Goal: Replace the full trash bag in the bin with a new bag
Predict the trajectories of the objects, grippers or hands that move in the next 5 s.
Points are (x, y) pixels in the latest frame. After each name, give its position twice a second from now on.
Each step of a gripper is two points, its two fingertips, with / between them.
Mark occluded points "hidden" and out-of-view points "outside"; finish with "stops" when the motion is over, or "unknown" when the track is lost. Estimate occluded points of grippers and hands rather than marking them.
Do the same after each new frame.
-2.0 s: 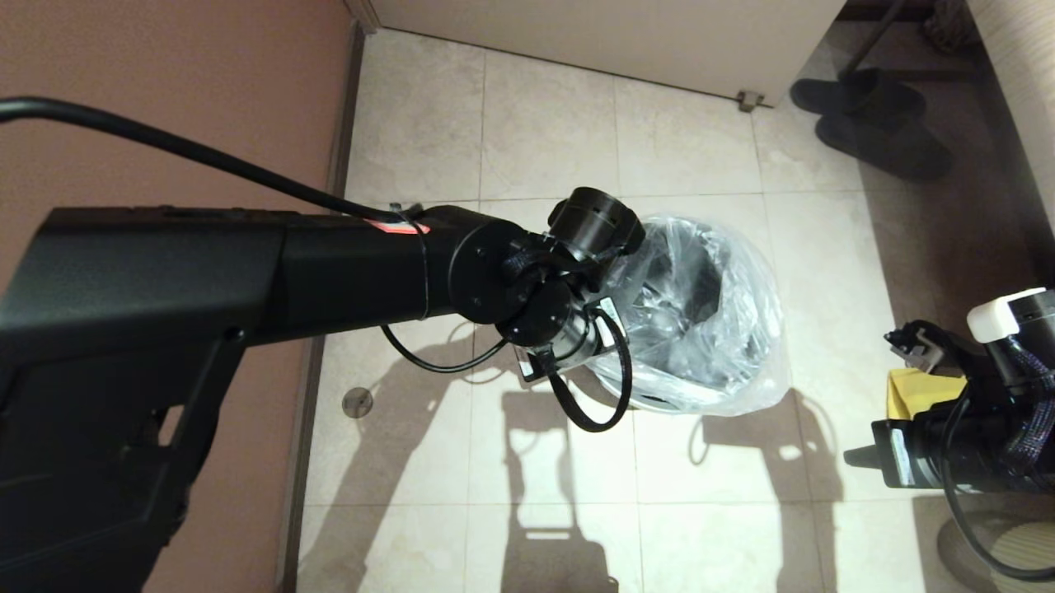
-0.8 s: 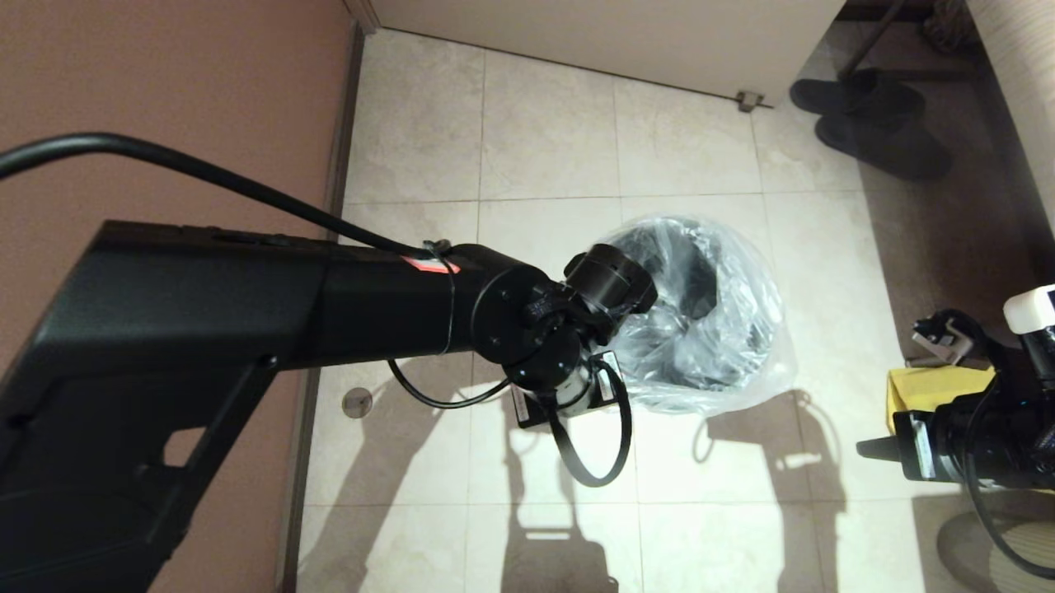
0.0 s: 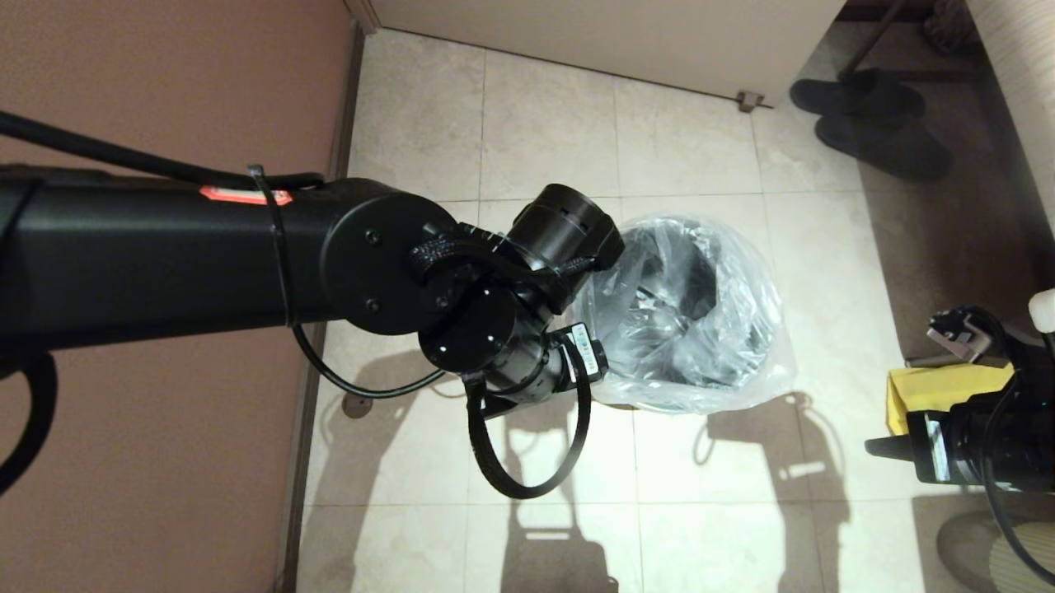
robot's left gripper: (515, 398)/(599, 375) (555, 337)/(607, 319) (603, 346)/(604, 346) (594, 410)/(596, 410) (594, 426)/(596, 426) (597, 455)/(599, 455) (531, 491)/(533, 491) (387, 453)/(389, 453) (297, 409)/(299, 408) (286, 414)/(288, 413) (282, 417)/(284, 417)
robot's right gripper: (867, 444)/(869, 444) (871, 450)/(873, 450) (871, 452)/(872, 452) (874, 460)/(876, 460) (870, 458)/(872, 458) (846, 437)/(847, 437) (747, 384)/(748, 384) (692, 385)/(693, 385) (674, 397)/(675, 396) (696, 407)/(697, 407) (691, 429)/(692, 429)

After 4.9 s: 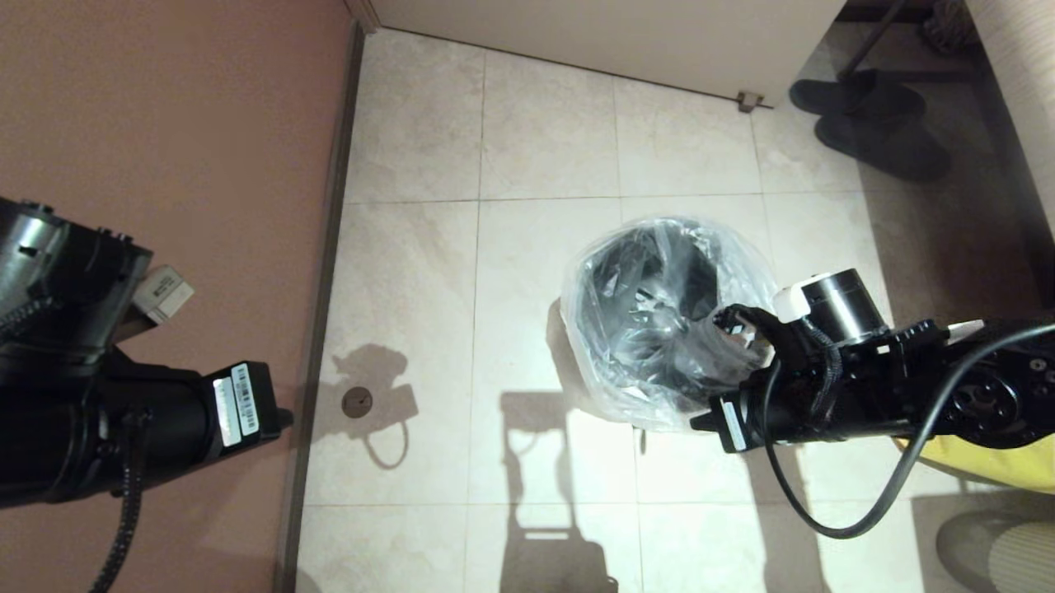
robot's left gripper: (282, 417)/(284, 417) (280, 419)/(282, 418) (261, 421)/(263, 420) (263, 402)/(265, 401) (260, 399)/(262, 398) (256, 398)/(258, 398) (257, 398)/(259, 397) (257, 398)/(259, 397) (257, 400)/(259, 399) (257, 404)/(259, 403) (244, 405)/(246, 405)
robot's right gripper: (694, 423)/(695, 422) (689, 426)/(690, 426) (736, 397)/(737, 397) (728, 320)/(729, 321) (739, 299)/(740, 299) (752, 283)/(753, 283) (772, 269)/(773, 269) (779, 258)/(780, 258) (766, 273)/(767, 273) (757, 301)/(758, 302) (786, 309)/(787, 309)

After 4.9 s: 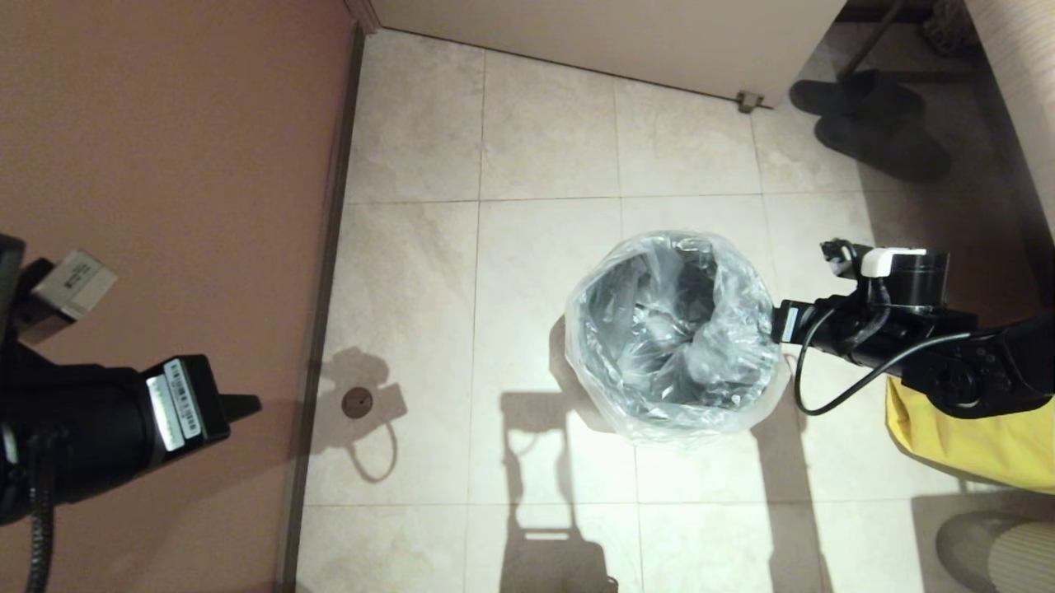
robot's left gripper: (249, 403)/(251, 402) (234, 412)/(236, 411) (234, 394)/(236, 394) (237, 408)/(239, 408) (259, 405)/(261, 405) (268, 410)/(269, 410) (256, 410)/(258, 409) (245, 404)/(247, 403) (235, 405)/(237, 405) (180, 396)/(182, 396) (104, 385)/(107, 385)
robot's right gripper: (772, 313)/(774, 314) (818, 300)/(819, 300) (776, 273)/(778, 273) (689, 324)/(690, 324) (622, 341)/(623, 341) (602, 354)/(603, 353) (605, 361)/(606, 361) (628, 337)/(630, 337) (684, 299)/(685, 299) (812, 299)/(814, 300) (986, 312)/(988, 312)

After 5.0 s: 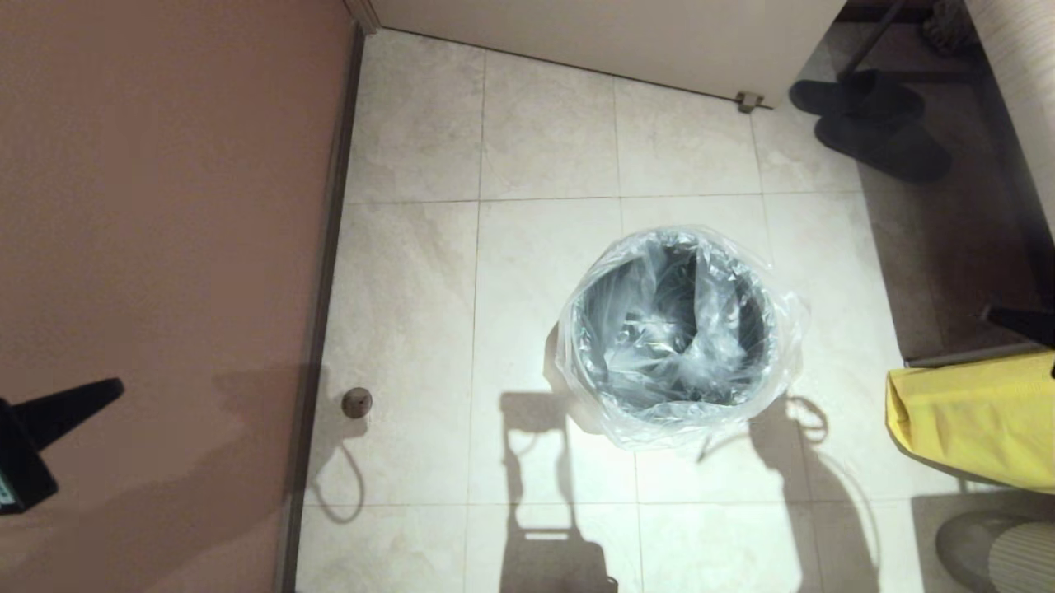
robot's left gripper: (104, 385)/(107, 385) outside outside outside outside outside outside outside outside stops
robot's right gripper: (986, 312)/(988, 312) outside outside outside outside outside outside outside outside stops

